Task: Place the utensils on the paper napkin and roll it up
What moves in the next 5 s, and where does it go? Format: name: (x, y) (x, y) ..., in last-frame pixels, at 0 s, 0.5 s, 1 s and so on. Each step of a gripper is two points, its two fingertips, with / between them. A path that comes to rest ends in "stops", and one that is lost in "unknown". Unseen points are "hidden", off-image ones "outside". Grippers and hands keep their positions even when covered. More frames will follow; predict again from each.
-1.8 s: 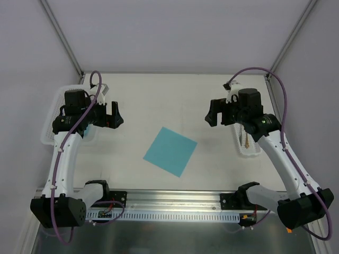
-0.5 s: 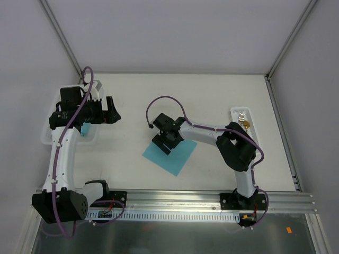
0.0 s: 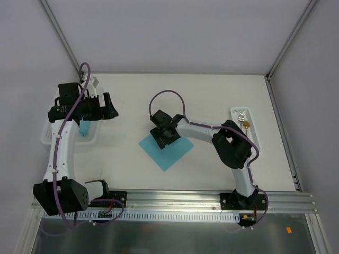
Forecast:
teal paper napkin: (166, 144) (169, 139) (172, 140) (173, 141) stops
silver fork: (241, 129) (241, 129) (241, 129) (241, 129) (241, 129) (241, 129) (241, 129) (241, 129) (240, 126) (214, 121) (189, 123)
robot's left gripper: (101, 115)/(118, 114) (100, 114)/(118, 113) (99, 113)/(117, 113) (100, 112)/(117, 113) (101, 109)/(118, 110) (102, 108)/(119, 109) (102, 109)/(119, 109) (102, 109)/(119, 109) (103, 110)/(119, 109) (102, 110)/(119, 109) (100, 112)/(117, 110)
robot's right gripper: (164, 146)/(174, 139) (166, 140)/(178, 134) (169, 141)/(179, 133) (171, 143)/(183, 134) (186, 111)/(203, 105) (244, 125)/(250, 127) (242, 128)/(246, 129) (241, 128)/(243, 129) (241, 127)/(241, 127) (229, 110)/(229, 110) (183, 124)/(183, 124)

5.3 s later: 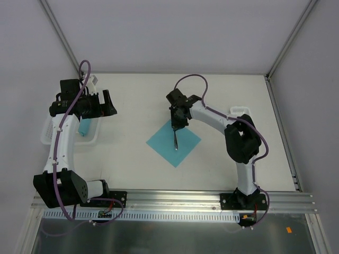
gold spoon: (243, 135) (243, 135) (243, 135) (243, 135) (243, 135) (243, 135) (243, 135) (243, 135) (240, 124) (221, 101) (165, 101)
robot's left gripper: (99, 114)/(116, 112) (99, 116)/(116, 114) (98, 118)/(116, 115) (97, 118)/(115, 115) (97, 118)/(115, 115) (97, 118)/(115, 115) (101, 116)/(118, 115) (102, 115)/(119, 115) (103, 115)/(119, 114) (118, 101)/(127, 104) (131, 102)/(133, 106)
robot's right gripper: (176, 129)/(176, 129) (173, 130)/(173, 130) (173, 133)/(173, 133) (170, 133)/(173, 133) (170, 133)/(174, 134) (170, 125)/(178, 126) (242, 123)/(246, 125) (244, 133)/(248, 134) (243, 133)/(243, 133) (222, 96)/(222, 96) (163, 99)/(163, 99)

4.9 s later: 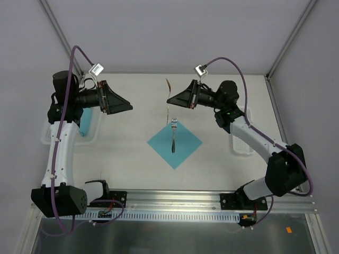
gold spoon: (168, 101) (146, 104) (139, 104) (133, 106) (131, 107) (131, 105) (139, 107) (144, 114) (140, 121) (140, 123) (142, 126)
robot's left gripper: (130, 102)/(132, 105) (130, 95)/(132, 100) (129, 88)/(129, 91) (128, 87)/(127, 88) (127, 83)/(125, 82) (125, 82)/(125, 82) (127, 86)/(127, 86) (131, 99)/(131, 99) (131, 99)/(131, 99) (131, 106)/(132, 106) (133, 108)/(133, 108)
robot's right gripper: (168, 100)/(168, 100) (145, 102)/(145, 102) (139, 103)/(139, 103) (132, 104)/(132, 104) (130, 105)/(130, 105) (128, 104)/(128, 104) (134, 99)/(129, 106) (151, 100)/(151, 100) (157, 111)/(161, 112) (148, 122)/(155, 120) (144, 129)/(152, 125)

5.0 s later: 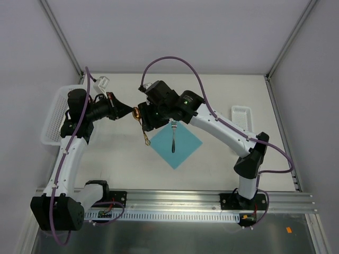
gold spoon: (141, 125) (144, 128) (145, 128) (163, 133) (175, 135) stops
robot's left gripper: (133, 108)/(133, 108) (136, 110)/(136, 110) (136, 110)/(137, 110) (130, 109)/(140, 109) (111, 105)/(124, 101) (109, 108)/(123, 103) (109, 109)/(123, 104) (109, 109)/(123, 104) (110, 109)/(124, 105) (146, 125)/(150, 133) (169, 163)/(168, 167)
robot's right gripper: (144, 129)/(152, 126) (143, 127)/(149, 124) (145, 128)/(148, 127) (150, 129)/(150, 129) (183, 137)/(183, 137) (177, 134)/(177, 134) (177, 135)/(177, 135) (177, 136)/(177, 136) (174, 136)/(178, 136) (184, 113)/(193, 117) (211, 125)/(221, 130)

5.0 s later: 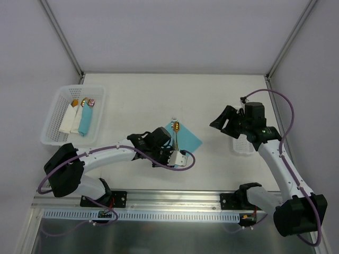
robot's left gripper: (169, 163)/(168, 167) (175, 167)/(173, 171) (175, 168)/(174, 172) (177, 167)/(176, 171) (177, 169)/(177, 169) (180, 170)/(180, 171) (181, 154)/(180, 154) (179, 142)/(179, 142) (179, 141)/(179, 141) (177, 140)/(177, 141) (175, 135)/(175, 139)
robot's right gripper: (211, 125)/(221, 130) (212, 132)/(222, 137) (212, 133)/(222, 139) (212, 134)/(222, 139) (212, 134)/(222, 139) (211, 135)/(220, 140) (209, 136)/(217, 142) (204, 139)/(211, 144) (191, 144)/(194, 146) (181, 146)/(182, 147) (181, 150)/(182, 151)

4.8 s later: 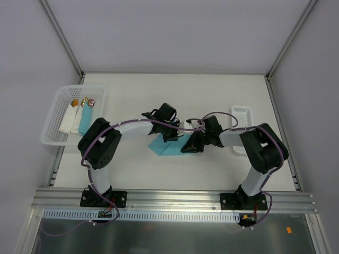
robot's left gripper: (177, 140)/(177, 140) (172, 135)/(173, 137) (176, 152)/(177, 153) (173, 151)/(174, 152) (169, 153)/(169, 153) (162, 150)/(163, 151) (166, 142)/(167, 143) (171, 149)/(171, 149) stops

